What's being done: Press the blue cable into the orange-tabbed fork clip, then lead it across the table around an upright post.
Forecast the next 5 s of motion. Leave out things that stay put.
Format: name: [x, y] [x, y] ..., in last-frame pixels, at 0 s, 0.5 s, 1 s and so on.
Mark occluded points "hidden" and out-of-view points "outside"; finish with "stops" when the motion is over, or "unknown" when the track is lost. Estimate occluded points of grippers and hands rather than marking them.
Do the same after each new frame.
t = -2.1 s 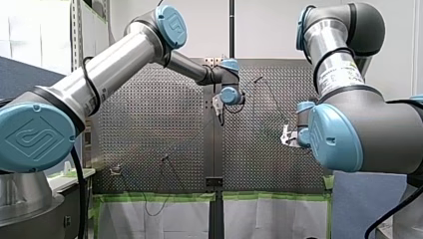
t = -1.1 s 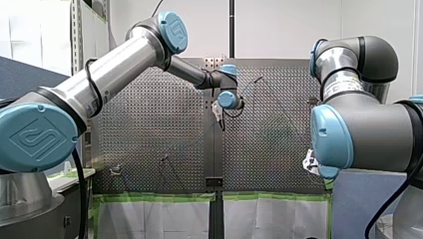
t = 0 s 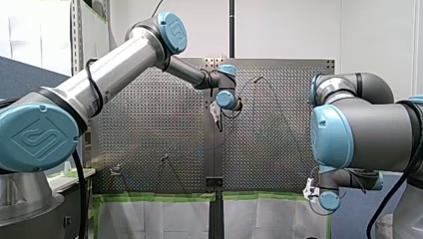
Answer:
robot's left gripper: [239, 105] [240, 105] [241, 101] [234, 100] [236, 90] [241, 82] [234, 76] [236, 59] [243, 59] [244, 58] [241, 48]

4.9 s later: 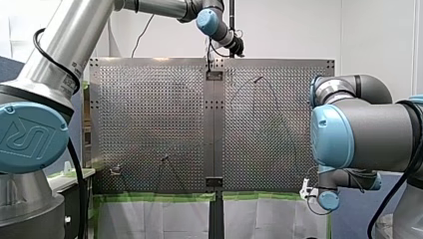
robot's left gripper: [242, 50] [235, 48] [226, 59] [221, 61] [223, 60] [224, 60] [219, 56] [216, 46] [220, 50] [220, 75] [218, 105]

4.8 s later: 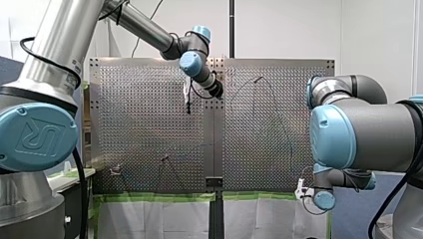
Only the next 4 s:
robot's left gripper: [221, 92] [215, 116] [209, 127] [204, 137] [198, 146] [191, 154] stops

